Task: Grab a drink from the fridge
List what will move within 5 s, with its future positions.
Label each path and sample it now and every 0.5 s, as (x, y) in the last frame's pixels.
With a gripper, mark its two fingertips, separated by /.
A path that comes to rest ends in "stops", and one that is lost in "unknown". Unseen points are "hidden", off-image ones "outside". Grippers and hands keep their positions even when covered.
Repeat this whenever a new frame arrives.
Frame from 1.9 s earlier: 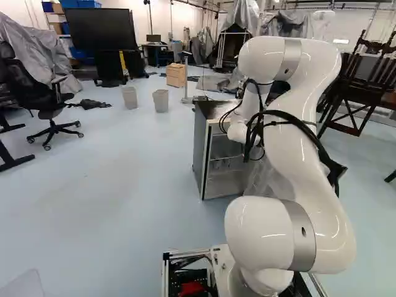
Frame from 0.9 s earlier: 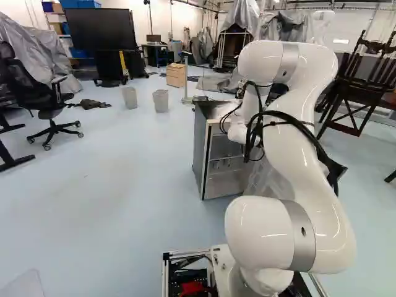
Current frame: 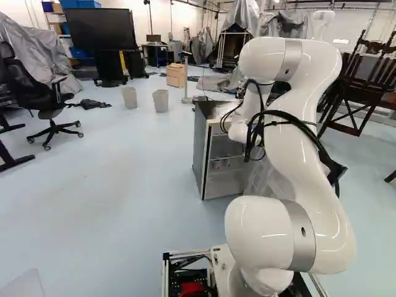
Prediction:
robot's right gripper: (275, 140)/(291, 156) (274, 141)/(290, 156) (280, 145)/(287, 152) (281, 146)/(287, 151) (282, 141)/(289, 147) (280, 135)/(288, 140) (269, 129)/(277, 132) (260, 126)/(269, 129) (253, 125)/(262, 127) (244, 125)/(254, 126) (233, 125)/(242, 125)

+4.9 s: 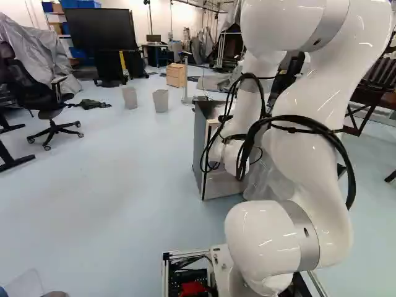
robot's right gripper: (235, 125)/(245, 125) (223, 124)/(232, 123) (216, 124)/(225, 123) (216, 125)/(225, 124) (216, 128)/(225, 126) (218, 122)/(227, 121) (220, 116)/(228, 115) (221, 112)/(230, 110) (222, 108)/(231, 107) stops

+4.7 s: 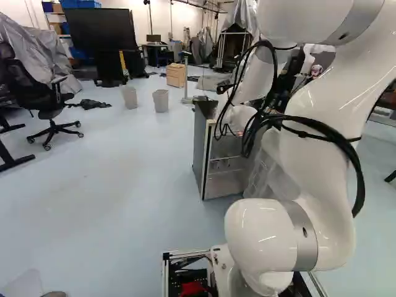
robot's right gripper: (223, 107)/(231, 106) (223, 107)/(231, 106) (223, 107)/(231, 107) (223, 108)/(231, 108) (217, 108)/(239, 109) (223, 111)/(246, 112) (233, 112)/(257, 115) (244, 114)/(268, 118) (254, 113)/(280, 119) (266, 117)/(292, 125) (277, 121)/(304, 133)

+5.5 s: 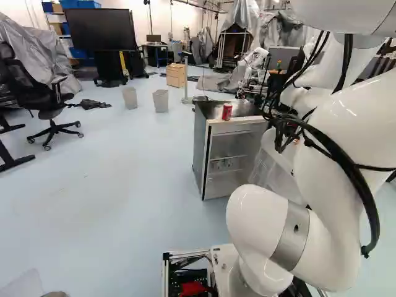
mini fridge door: (291, 178) (291, 178) (291, 178) (291, 178) (291, 178) (290, 178) (288, 179) (284, 180) (275, 182) (264, 182) (255, 179)
green soda can: hidden hidden (301, 170) (301, 170) (301, 170) (301, 170) (299, 170) (292, 168) (280, 166) (267, 163) hidden
robot's right gripper: (286, 124)/(313, 139) (296, 126)/(322, 143) (304, 129)/(330, 146) (310, 133)/(336, 152) (314, 142)/(339, 162) (313, 144)/(338, 165) (308, 145)/(333, 166) (300, 144)/(324, 164) (291, 143)/(315, 162) (281, 141)/(304, 159) (271, 140)/(294, 156)

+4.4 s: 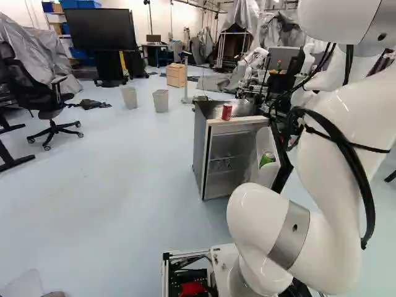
mini fridge door: (266, 183) (257, 180) (248, 177) (239, 174) (239, 173) stops
robot's right gripper: (283, 142)/(307, 159) (273, 140)/(296, 157) (263, 139)/(286, 154) (253, 137)/(276, 151) (250, 136)/(273, 149) (254, 136)/(278, 150) (258, 139)/(284, 151) (256, 144)/(284, 151) (253, 148)/(280, 149) (248, 151)/(272, 146) (241, 153)/(261, 144)

